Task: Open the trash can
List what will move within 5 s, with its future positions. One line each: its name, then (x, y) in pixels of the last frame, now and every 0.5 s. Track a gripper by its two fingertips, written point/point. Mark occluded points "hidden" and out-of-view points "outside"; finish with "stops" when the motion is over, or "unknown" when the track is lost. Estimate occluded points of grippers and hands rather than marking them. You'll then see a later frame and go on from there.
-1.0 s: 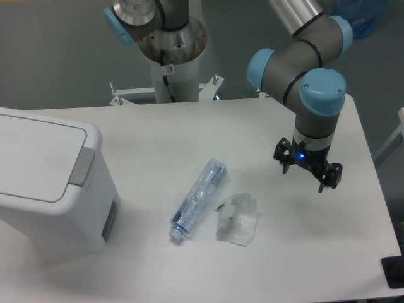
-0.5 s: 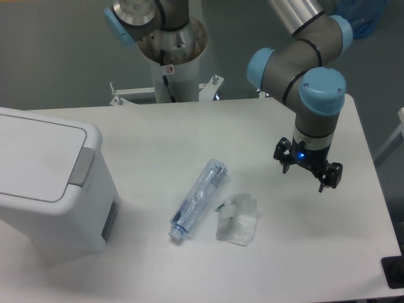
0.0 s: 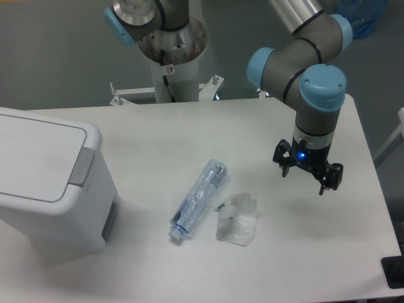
gripper: (321, 191)/(287, 174) (325, 190)/(287, 179) (306, 198)/(264, 194) (254, 184)/(207, 175) (174, 170)/(125, 151) (136, 169)/(91, 148) (130, 191)/(85, 169) (128, 193)/(84, 173) (128, 193)/(85, 173) (131, 194)/(87, 174) (152, 192)/(105, 173)

